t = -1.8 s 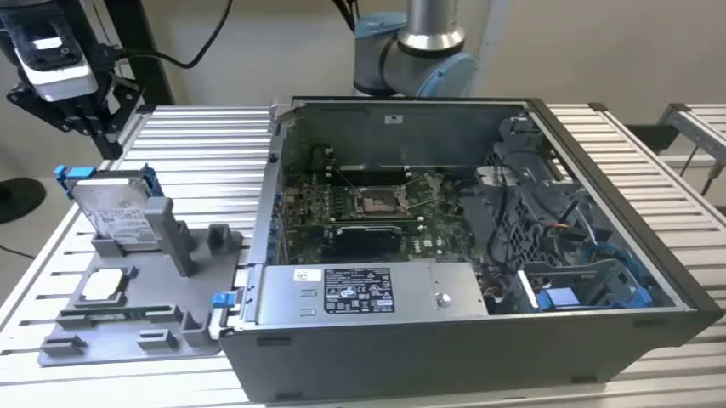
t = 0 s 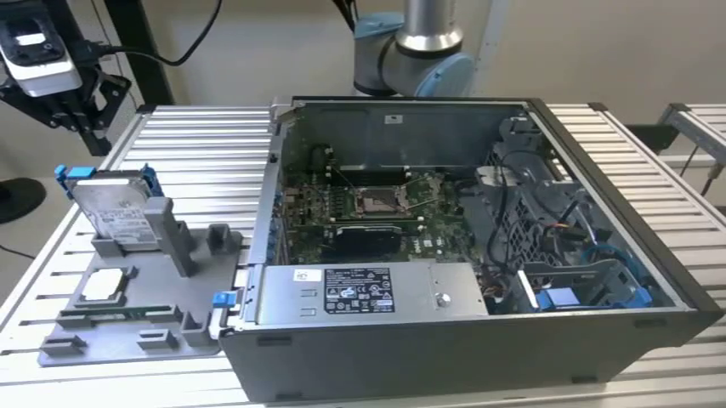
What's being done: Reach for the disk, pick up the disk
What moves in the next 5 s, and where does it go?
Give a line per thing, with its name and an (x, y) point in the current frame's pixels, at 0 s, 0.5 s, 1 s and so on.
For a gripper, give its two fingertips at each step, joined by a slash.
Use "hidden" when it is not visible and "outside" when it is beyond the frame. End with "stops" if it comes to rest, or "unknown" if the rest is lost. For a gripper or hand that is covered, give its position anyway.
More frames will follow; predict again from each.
gripper: (104, 163)/(104, 163) (95, 163)/(95, 163) (86, 164)/(86, 164) (78, 164)/(78, 164) (73, 164)/(73, 164) stops

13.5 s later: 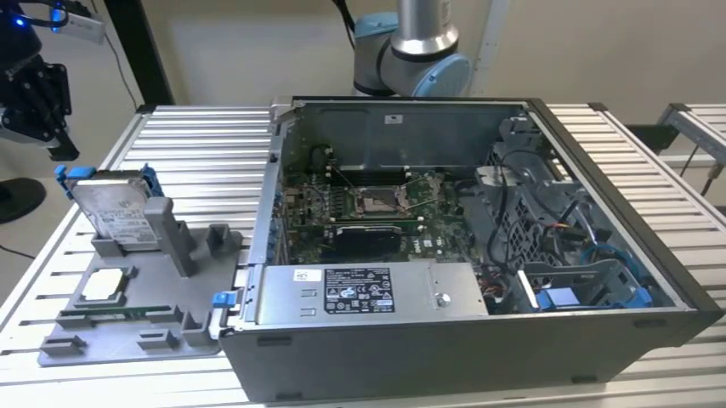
gripper: (72, 169)/(72, 169) (72, 169)/(72, 169) (82, 140)/(49, 185) (82, 140)/(49, 185) (82, 141)/(49, 185) (84, 143)/(51, 188) (86, 147)/(54, 192) (88, 151)/(57, 196) (91, 155)/(61, 200) (94, 160)/(65, 204) (98, 163)/(69, 208)

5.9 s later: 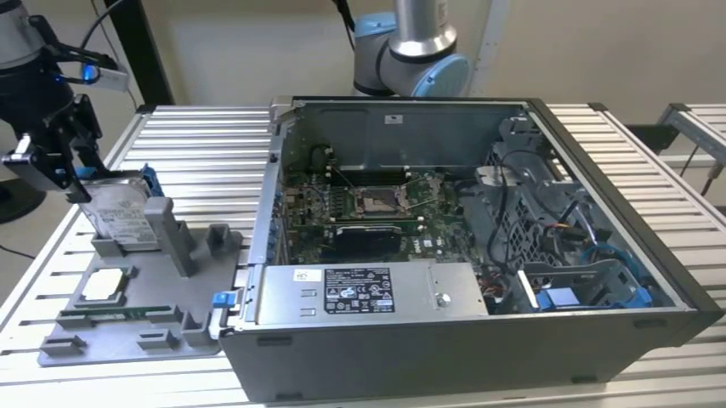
gripper: (104, 171)/(77, 215) (107, 176)/(80, 220) (110, 180)/(84, 224) (114, 184)/(88, 228) (117, 188)/(92, 232) (120, 191)/(95, 235) (121, 192)/(96, 236) (121, 192)/(96, 236) (119, 190)/(94, 233) (119, 189)/(94, 233) (111, 216)/(111, 216)

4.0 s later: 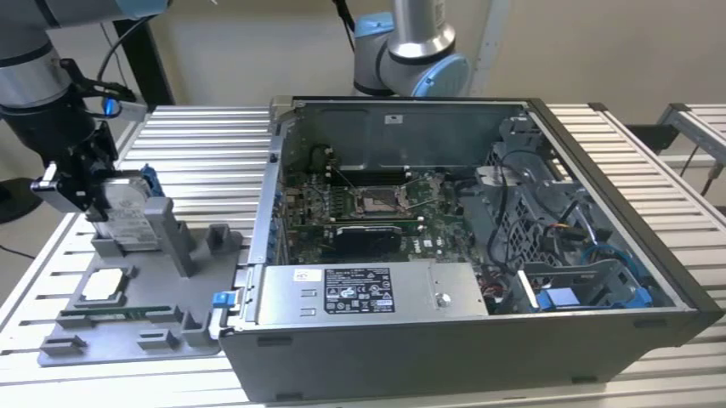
hard disk in blue caddy: (121, 210) (122, 209) (122, 208) (123, 207) (123, 207) (123, 206) (123, 205) (123, 205) (123, 204) (120, 199) (117, 194)
gripper: (119, 190)/(94, 233) (119, 189)/(94, 233) (111, 216)/(111, 216) (111, 216)/(111, 216) (111, 216)/(111, 216) (111, 216)/(111, 216) (111, 216)/(111, 216) (111, 216)/(111, 216) (110, 214)/(110, 214) (107, 209)/(107, 209) (104, 204)/(104, 204)

